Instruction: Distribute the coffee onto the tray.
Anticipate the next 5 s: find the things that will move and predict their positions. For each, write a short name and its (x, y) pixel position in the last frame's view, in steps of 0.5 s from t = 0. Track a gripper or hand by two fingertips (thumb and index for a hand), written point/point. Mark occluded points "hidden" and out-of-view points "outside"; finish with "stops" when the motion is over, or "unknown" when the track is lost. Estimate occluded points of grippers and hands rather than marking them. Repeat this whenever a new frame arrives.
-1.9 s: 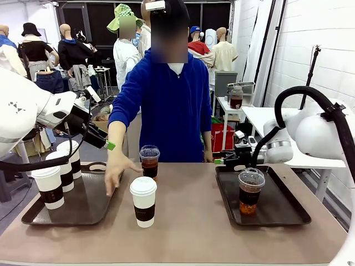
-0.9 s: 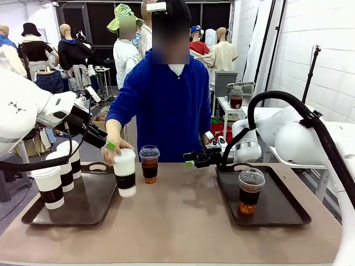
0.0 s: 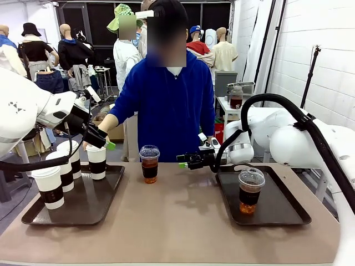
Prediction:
clear plastic cup of iced coffee: (150, 164) (150, 164) (150, 164) (150, 164) (150, 164) (150, 164) (150, 164) (150, 164) (149, 164) (151, 162) (164, 144)
hand on the left: (104, 144)/(90, 147) (134, 134)/(125, 137) (161, 145)/(156, 148) (160, 157)/(156, 163) (157, 157)/(154, 163) (159, 154)/(156, 160) (163, 149)/(161, 155) outside outside outside outside
robot's right gripper: (177, 159)/(179, 166) (173, 160)/(174, 167) (167, 162)/(168, 169) (162, 161)/(162, 169) (158, 162)/(158, 169) (155, 165)/(155, 172) (151, 166)/(152, 173) (145, 166)/(146, 172) (144, 167)/(144, 172) (145, 165)/(146, 169) (158, 146)/(160, 149)

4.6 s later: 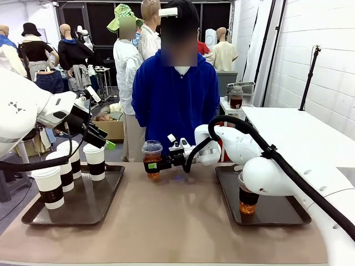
clear plastic cup of iced coffee: (153, 160) (167, 140) (189, 140) (209, 141) (211, 144) (219, 146) (229, 152) (235, 158) (234, 164) stops
robot's right gripper: (147, 162)/(148, 166) (162, 143)/(163, 146) (184, 139)/(186, 142) (203, 145)/(205, 149) (205, 148)/(206, 152) (208, 150)/(210, 153) (224, 155)/(225, 158) (228, 162)/(229, 166) (227, 166)/(228, 171) (227, 169)/(228, 173) (228, 168)/(229, 174)

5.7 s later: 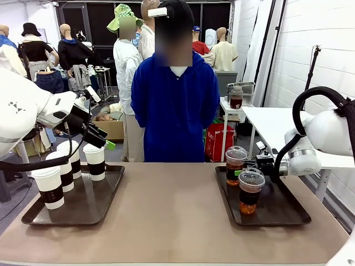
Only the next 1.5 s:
robot's right gripper: (234, 167)/(235, 173) (243, 167)/(244, 172) stops

